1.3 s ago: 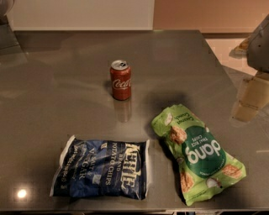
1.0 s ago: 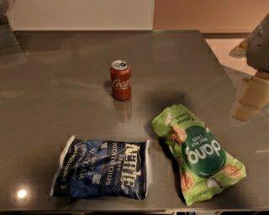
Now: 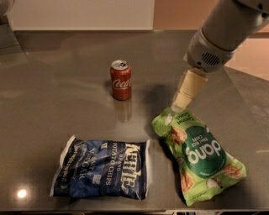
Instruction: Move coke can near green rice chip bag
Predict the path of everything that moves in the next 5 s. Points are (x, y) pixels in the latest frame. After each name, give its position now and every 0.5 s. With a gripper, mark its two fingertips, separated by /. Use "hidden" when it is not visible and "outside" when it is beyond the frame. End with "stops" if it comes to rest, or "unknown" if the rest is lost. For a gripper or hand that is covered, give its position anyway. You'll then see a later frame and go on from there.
red coke can: (121, 80) (121, 80) (121, 80) (121, 80) (121, 80) (121, 78) (123, 75) (133, 78) (144, 84) (149, 89) (153, 94)
robot gripper: (177, 109)/(186, 58) (152, 101)/(164, 55) (134, 97)/(148, 55) (125, 96)/(138, 56) (117, 92)/(126, 63) (117, 84)/(122, 67) (118, 79)/(123, 66) (128, 82)/(132, 69) (138, 88)/(142, 73) (144, 94)/(148, 78) (148, 99)/(152, 83)

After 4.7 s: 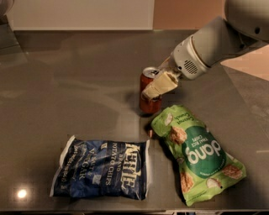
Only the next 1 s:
red coke can: (150, 90) (153, 95) (155, 100)
robot gripper: (145, 95)/(149, 80) (147, 101)/(154, 81) (147, 107)/(159, 75)

